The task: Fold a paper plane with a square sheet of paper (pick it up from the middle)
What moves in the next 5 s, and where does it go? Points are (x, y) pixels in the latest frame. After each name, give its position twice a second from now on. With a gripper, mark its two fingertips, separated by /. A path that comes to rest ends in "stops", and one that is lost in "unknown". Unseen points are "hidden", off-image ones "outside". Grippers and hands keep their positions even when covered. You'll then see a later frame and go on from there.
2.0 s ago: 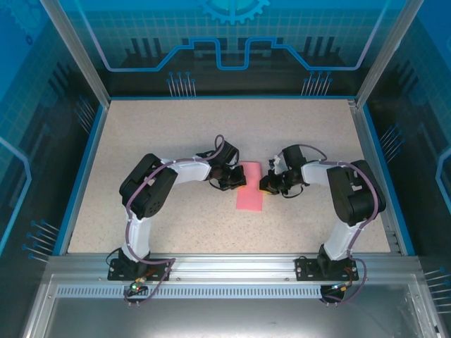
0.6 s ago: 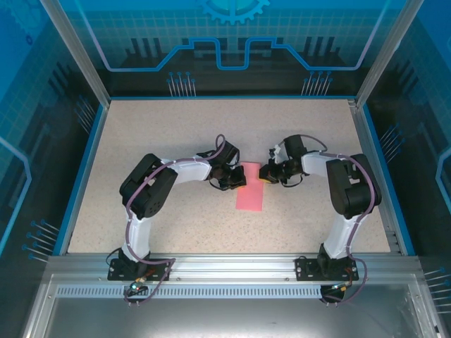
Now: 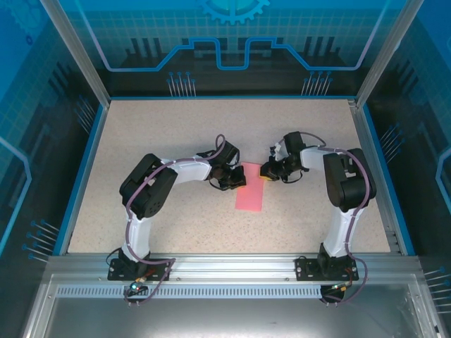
robot's right gripper: (259, 176)/(259, 176) (258, 172)/(258, 172) (259, 164)/(259, 164) (260, 167)/(260, 167) (260, 165)/(260, 165) (261, 166)/(261, 166) (260, 167)/(261, 167) (261, 168)/(261, 168) (259, 178)/(259, 179) (257, 191)/(258, 192) (254, 199)/(255, 199)

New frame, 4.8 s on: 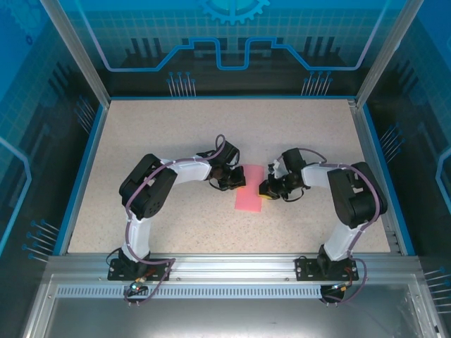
pink paper sheet: (250, 188) (249, 188) (249, 188) (247, 189) (245, 189) (240, 191) stops
robot's left gripper: (243, 186)/(243, 186) (242, 187)/(242, 186) (242, 187)/(242, 187) (237, 182)/(238, 182) (219, 183)/(222, 182) (215, 184)/(221, 181) (217, 188)/(225, 185) (218, 190)/(226, 186) (220, 192)/(229, 188) (222, 194)/(231, 190) (225, 193)/(232, 190)
robot's right gripper: (258, 194)/(259, 195) (254, 205)/(255, 205) (254, 209)/(255, 210) (255, 194)/(257, 195) (243, 195)/(246, 196) (238, 194)/(242, 194) (252, 186)/(257, 187) (245, 180)/(251, 182) (248, 182)/(253, 184) (246, 185)/(251, 186) (246, 187)/(251, 188)

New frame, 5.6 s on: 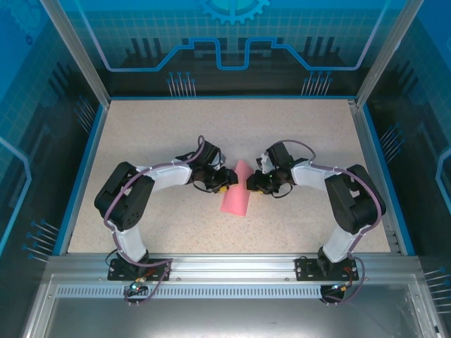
robot's left gripper: (229, 188)/(237, 184) (234, 182)/(240, 179) (235, 183)/(238, 181) (235, 183)/(238, 181) (234, 183)/(238, 182) (234, 184)/(237, 182) (234, 184)/(238, 182) (234, 184)/(238, 182) (234, 184)/(237, 183) (222, 178)/(231, 174) (218, 181)/(225, 178)
robot's right gripper: (247, 189)/(252, 190) (248, 190)/(254, 191) (228, 210)/(241, 204) (223, 209)/(234, 203) (230, 206)/(234, 203) (227, 209)/(235, 204) (226, 207)/(235, 202) (229, 205)/(236, 200) (233, 204)/(234, 204) (238, 201)/(238, 201) (240, 200)/(240, 200)

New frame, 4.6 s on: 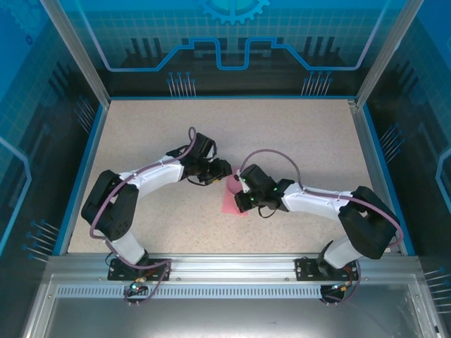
robot's left gripper: (220, 178)/(230, 174) (219, 182)/(227, 179) (225, 188)/(232, 185) (232, 191)/(238, 189) (236, 196)/(241, 194) stops
robot's right gripper: (238, 200)/(238, 200) (241, 200)/(241, 200) (245, 196)/(246, 196) (246, 194)/(246, 194) (246, 194)/(248, 194) (246, 197)/(248, 198) stops

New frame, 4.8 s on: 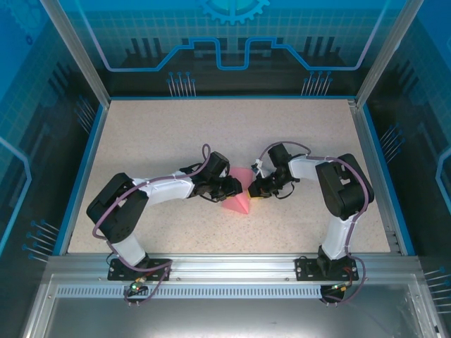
robot's right gripper: (248, 197)/(249, 197) (247, 198)/(248, 198) (248, 199)/(249, 200) (248, 199)/(249, 199) (248, 199)/(249, 199) (249, 199)/(249, 199) (249, 199)/(249, 199) (248, 195)/(252, 196) (240, 206)/(242, 206) (241, 210)/(243, 210) (243, 211)/(244, 211)

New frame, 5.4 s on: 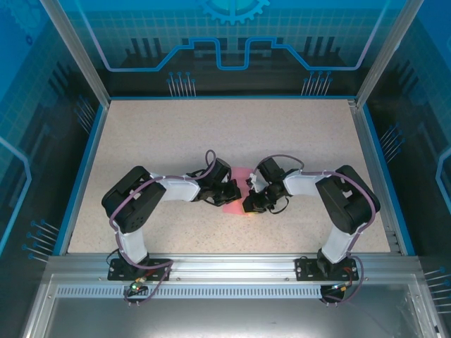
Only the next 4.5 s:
robot's left gripper: (239, 198)/(239, 198) (239, 198)/(239, 198) (239, 198)/(240, 198) (239, 198)/(239, 198) (241, 194)/(242, 193) (237, 196)/(237, 196) (231, 191)/(231, 191) (225, 187)/(226, 186) (220, 178)/(222, 176) (233, 190)/(235, 190)

